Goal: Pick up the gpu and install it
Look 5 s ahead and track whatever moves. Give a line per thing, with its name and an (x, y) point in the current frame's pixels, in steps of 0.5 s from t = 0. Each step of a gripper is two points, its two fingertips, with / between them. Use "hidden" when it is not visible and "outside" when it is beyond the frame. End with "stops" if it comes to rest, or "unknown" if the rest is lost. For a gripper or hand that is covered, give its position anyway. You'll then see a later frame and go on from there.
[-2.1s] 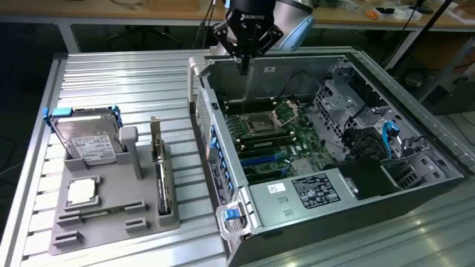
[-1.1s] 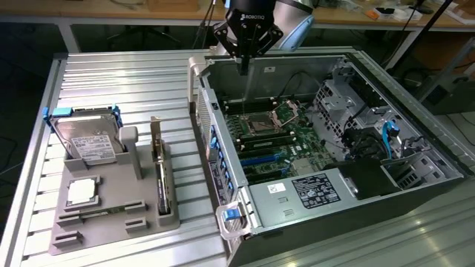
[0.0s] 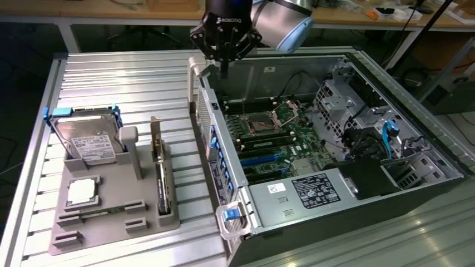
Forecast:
gripper: (222, 75)/(222, 75) (208, 80)/(208, 80) (195, 87)/(195, 87) (188, 91)/(188, 91) (188, 97)/(188, 97) (187, 108)/(187, 108) (183, 117)/(182, 117) (175, 129)/(174, 129) (168, 132)/(168, 132) stops

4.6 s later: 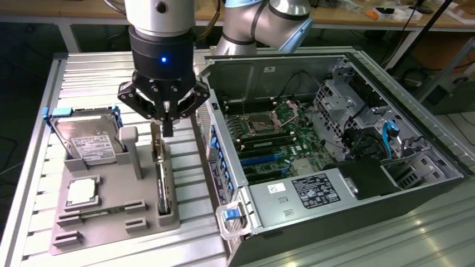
gripper: (168, 132)/(168, 132) (168, 132)/(168, 132) (178, 131)/(158, 132) (178, 133)/(154, 135) (173, 149)/(150, 151) (172, 161)/(148, 164) (171, 165)/(148, 168) (171, 169)/(148, 171) (170, 172)/(148, 175) (170, 174)/(148, 178) (172, 176)/(151, 180)

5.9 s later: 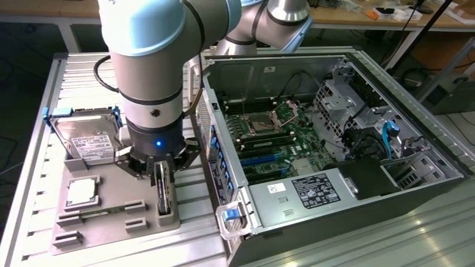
graphics card: (161, 177) (161, 177) (161, 177) (161, 176) (160, 172) (158, 167) (157, 159) (155, 150) (153, 139) (151, 128) (150, 117)
gripper: (172, 177)/(153, 180) (169, 178)/(152, 181) (165, 179)/(156, 180) (165, 177)/(155, 179) (163, 172)/(153, 174) (162, 166)/(152, 168) (161, 159)/(150, 160) (160, 150)/(148, 151) (158, 140)/(146, 141) (157, 129)/(144, 131) (154, 115)/(141, 116)

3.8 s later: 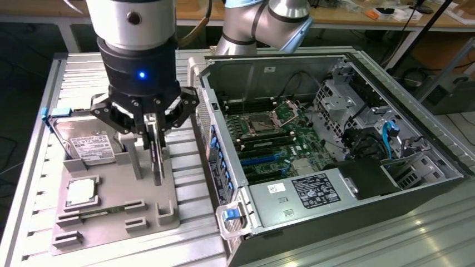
graphics card: (154, 144) (152, 133) (150, 122) (155, 114) (171, 112) (187, 109) (202, 107) (218, 104) (234, 102) (250, 100) (266, 97)
gripper: (159, 143)/(147, 145) (157, 133)/(145, 135) (155, 122)/(142, 123) (153, 108)/(139, 109) (154, 105)/(140, 106) (175, 103)/(162, 104) (204, 100)/(192, 101) (224, 98)/(212, 100) (241, 97)/(230, 98) (257, 95)/(247, 96) (277, 94)/(267, 95)

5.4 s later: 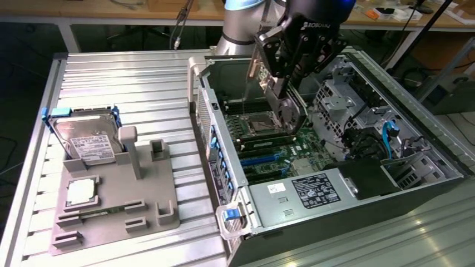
graphics card: (279, 96) (291, 94) (303, 93) (315, 91) (322, 90) (322, 90) (322, 90) (322, 90) (320, 89) stops
gripper: (287, 93)/(278, 94) (300, 91)/(291, 93) (315, 90)/(306, 91) (330, 89)/(322, 90) (332, 88)/(324, 90) stops

